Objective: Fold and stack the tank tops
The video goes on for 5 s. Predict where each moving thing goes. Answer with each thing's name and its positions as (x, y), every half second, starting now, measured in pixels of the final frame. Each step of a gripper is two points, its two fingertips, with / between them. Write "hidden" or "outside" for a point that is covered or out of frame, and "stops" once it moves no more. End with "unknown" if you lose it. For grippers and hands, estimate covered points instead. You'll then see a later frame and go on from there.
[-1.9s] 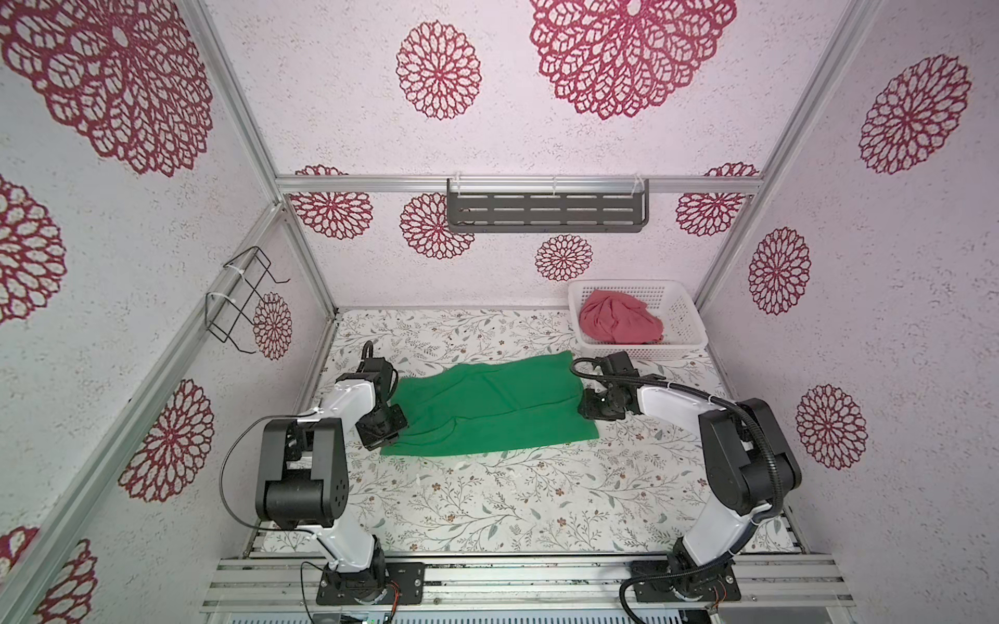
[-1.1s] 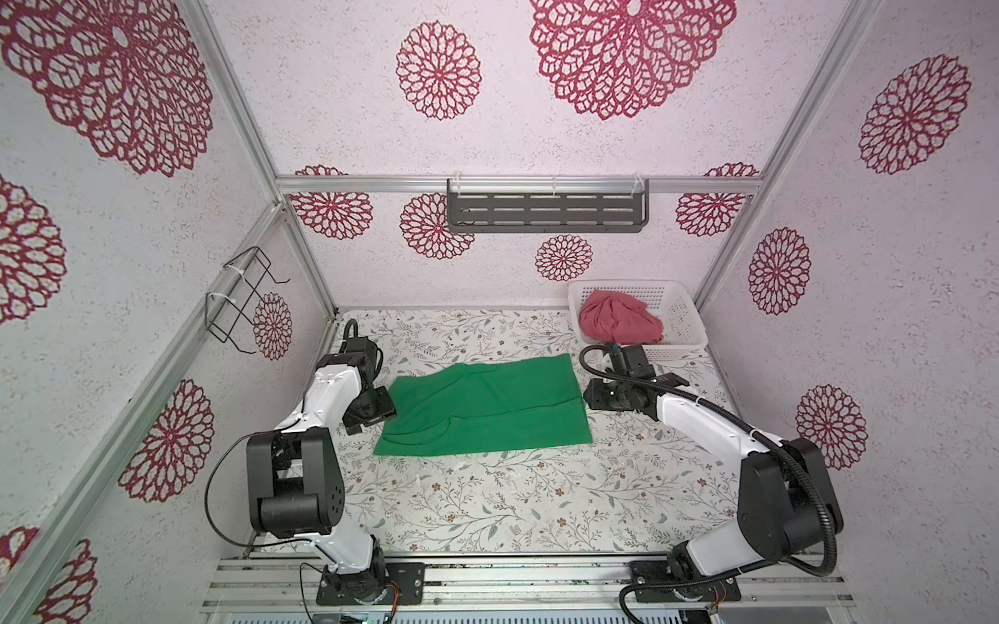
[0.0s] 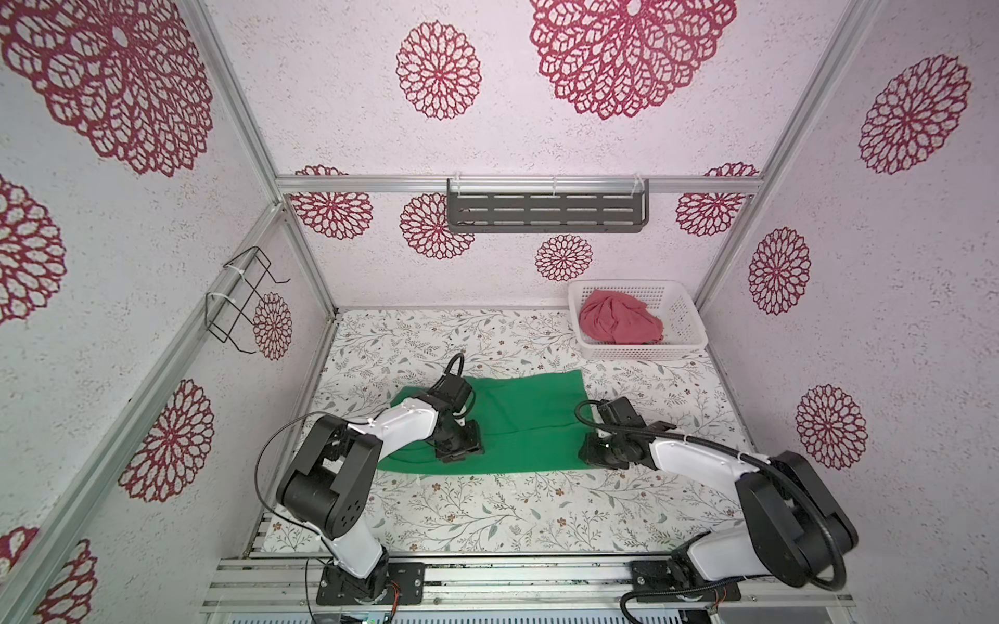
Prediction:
green tank top: (496, 424) (496, 437) (496, 437) (496, 437) (496, 437) (496, 437) (496, 437) (496, 437) (496, 435) (496, 439) (498, 447)
left gripper: (465, 460)/(481, 454) (467, 390)/(478, 382) (462, 392)/(473, 387) (467, 392)/(476, 387) (467, 390)/(478, 387) (469, 388)/(477, 385) (471, 387)/(476, 385) (471, 387)/(475, 385) (471, 381)/(475, 379) (470, 392)/(473, 390) (467, 419)/(471, 418)
right gripper: (581, 454)/(587, 463) (589, 415)/(595, 426) (582, 410)/(589, 421) (584, 409)/(590, 420) (589, 392)/(593, 402) (581, 386)/(587, 396) (579, 385)/(584, 393) (578, 385)/(581, 392) (582, 384)/(584, 388) (592, 399)/(594, 404) (599, 425)/(601, 431)

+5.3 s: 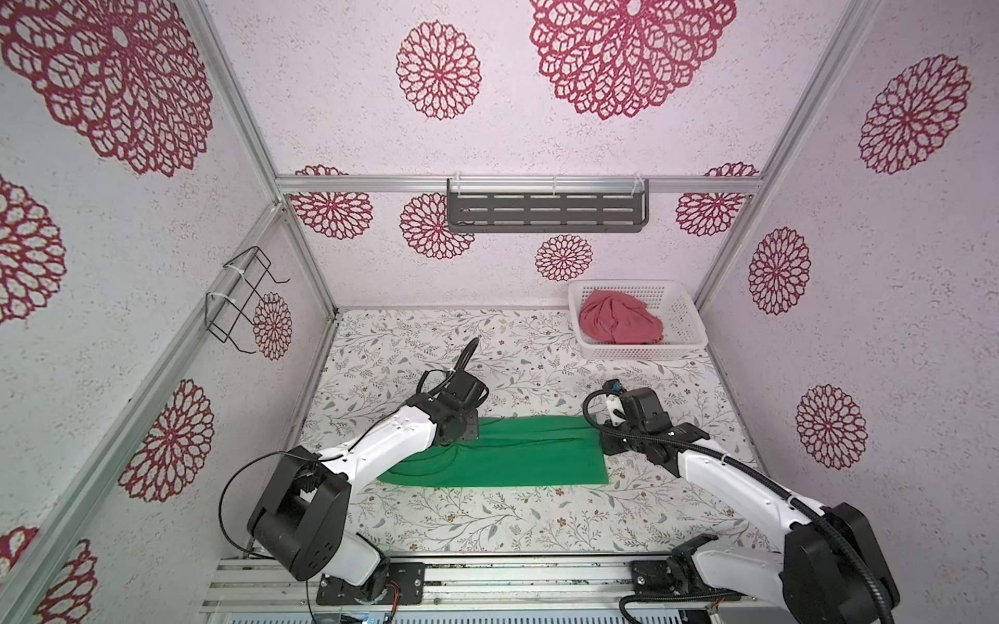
green tank top: (499, 452) (499, 453) (498, 454) (497, 451) (496, 451) (496, 451) (500, 444) (514, 427) (518, 421) (510, 425) (507, 426)
left gripper: (465, 440)/(470, 438) (447, 443)/(454, 439) (428, 448)/(439, 443) (414, 453)/(428, 446) (419, 436)/(433, 428) (413, 451)/(426, 444) (421, 432)/(433, 425) (453, 377)/(465, 370) (460, 366)/(471, 360) (470, 357)/(482, 351) (477, 354)/(489, 347)
right gripper: (601, 443)/(604, 449) (601, 439)/(605, 448) (596, 432)/(601, 443) (589, 427)/(594, 437) (590, 416)/(595, 426) (579, 428)/(585, 437) (581, 450)/(586, 458) (570, 442)/(576, 453) (566, 443)/(573, 453) (550, 469)/(556, 480) (540, 482)/(546, 493)

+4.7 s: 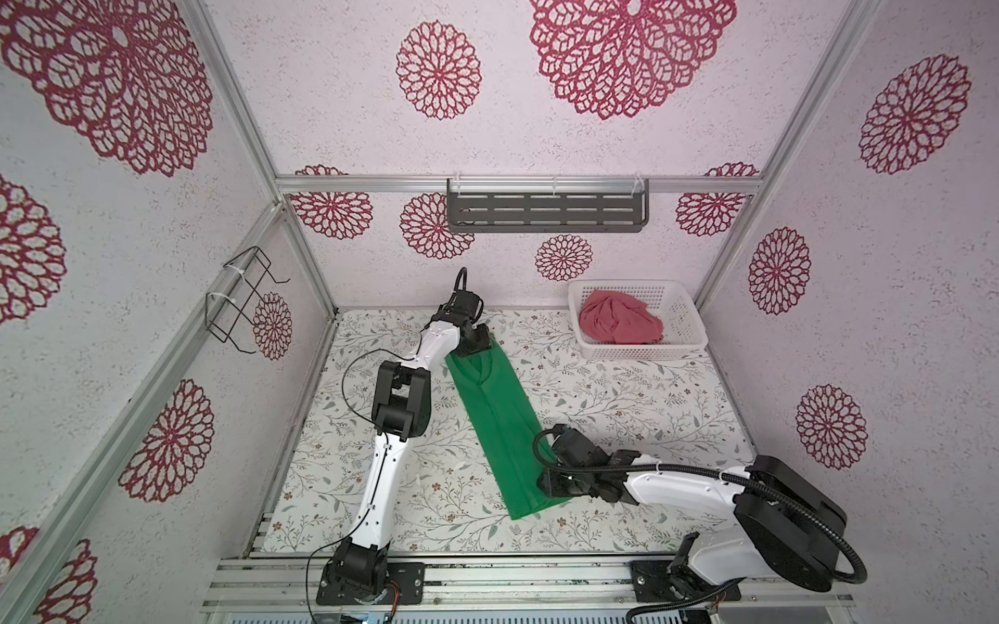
green tank top: (506, 427) (508, 425) (510, 423) (509, 421) (508, 420) (507, 420) (507, 420) (507, 420) (507, 422) (505, 420) (502, 405)
left gripper: (476, 351)/(489, 345) (477, 356)/(489, 350) (478, 361)/(490, 355) (498, 358)/(504, 348) (486, 426)/(491, 414) (480, 499)/(490, 486) (481, 512)/(491, 501) (481, 510)/(488, 502) (482, 510)/(486, 506) (480, 500)/(484, 497) (472, 459)/(475, 456)
right gripper: (540, 484)/(546, 495) (539, 481)/(546, 492) (539, 478)/(545, 489) (526, 471)/(533, 483) (549, 483)/(555, 494) (551, 490)/(558, 501) (547, 493)/(553, 502) (544, 495)/(549, 502) (545, 503)/(549, 508) (541, 490)/(544, 495) (533, 449)/(536, 453)

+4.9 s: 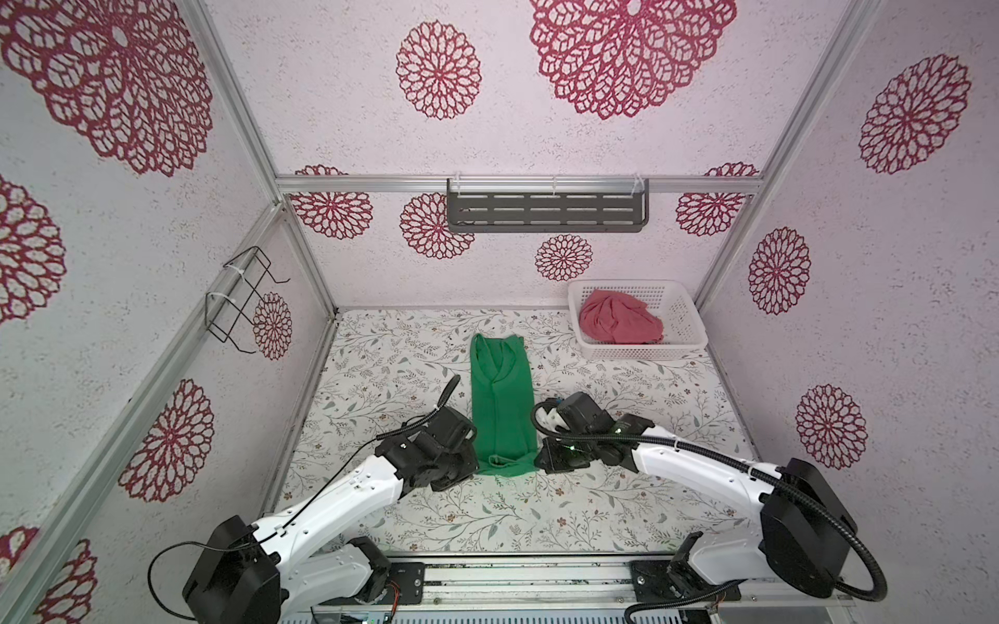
green tank top: (503, 407) (500, 398) (498, 389) (498, 384) (498, 384) (498, 389) (497, 413) stops
left gripper: (473, 471)/(476, 468) (469, 424)/(472, 421) (471, 393)/(474, 390) (470, 372)/(477, 365) (480, 389)/(488, 381) (485, 411)/(495, 405) (484, 438)/(494, 432) (483, 444)/(492, 438) (478, 439)/(485, 428) (471, 492)/(482, 480) (467, 497)/(477, 485)
right gripper: (535, 460)/(539, 465) (526, 417)/(529, 422) (522, 395)/(525, 399) (520, 367)/(526, 375) (516, 388)/(522, 396) (516, 423)/(522, 431) (517, 450)/(523, 459) (519, 467)/(525, 477) (525, 460)/(532, 471) (532, 473)/(539, 484) (529, 473)/(535, 484)

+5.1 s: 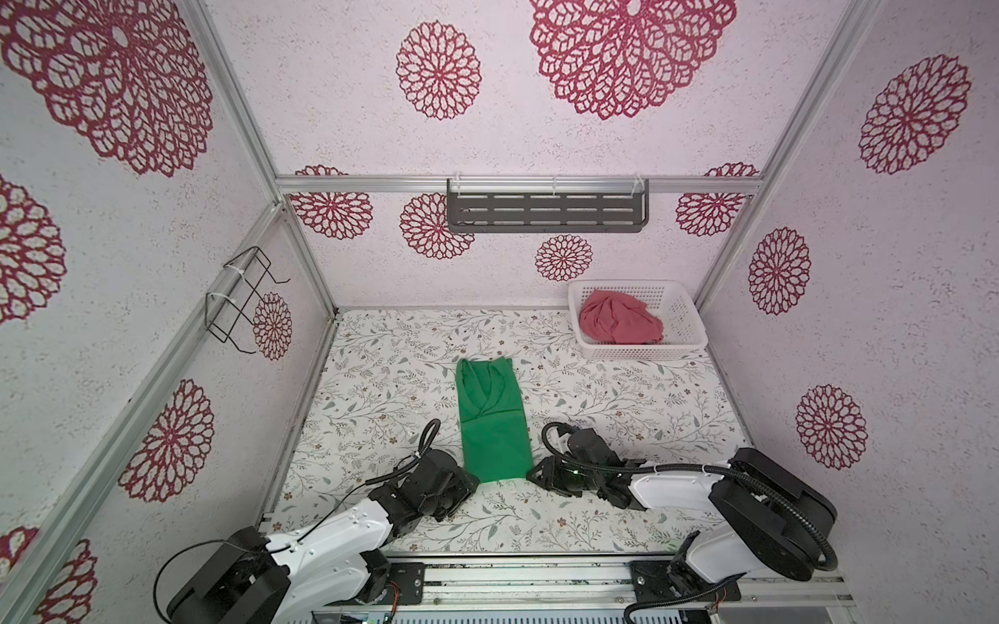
green tank top: (493, 420) (493, 420) (494, 421) (495, 423) (493, 424) (492, 415) (489, 409) (489, 405) stops
left gripper: (467, 496)/(476, 484) (470, 491)/(479, 480) (468, 491)/(475, 484) (467, 491)/(470, 487) (465, 479)/(468, 476) (457, 451)/(460, 446) (454, 402)/(459, 398) (451, 384)/(456, 378) (447, 366)/(453, 358) (466, 370)/(473, 360) (464, 396)/(473, 390)
right gripper: (528, 473)/(534, 484) (526, 471)/(532, 480) (529, 474)/(534, 481) (532, 477)/(535, 482) (532, 473)/(535, 477) (528, 437)/(531, 441) (521, 396)/(524, 401) (523, 382)/(527, 389) (525, 368)/(530, 378) (516, 367)/(522, 378) (515, 400)/(521, 410)

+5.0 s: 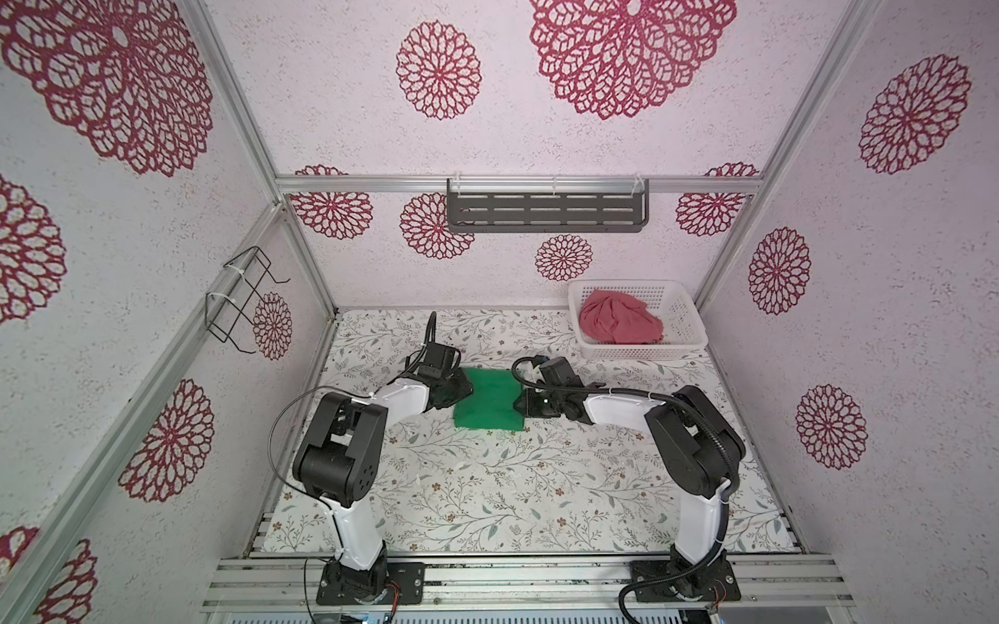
green tank top: (489, 399) (489, 399) (481, 399) (474, 398) (445, 386) (394, 363) stops
left gripper: (464, 398)/(473, 392) (473, 396)/(482, 390) (471, 400)/(482, 395) (468, 403)/(481, 400) (443, 394)/(457, 390) (395, 368)/(408, 364) (394, 361)/(406, 356) (413, 350)/(423, 342) (433, 344)/(437, 328) (470, 409)/(471, 390) (473, 434)/(471, 415)
right gripper: (515, 402)/(521, 412) (495, 402)/(503, 413) (525, 399)/(532, 412) (555, 396)/(561, 410) (580, 393)/(586, 408) (596, 390)/(602, 406) (607, 390)/(613, 406) (616, 379)/(622, 395) (644, 325)/(647, 340) (625, 310)/(629, 322) (617, 318)/(623, 329)

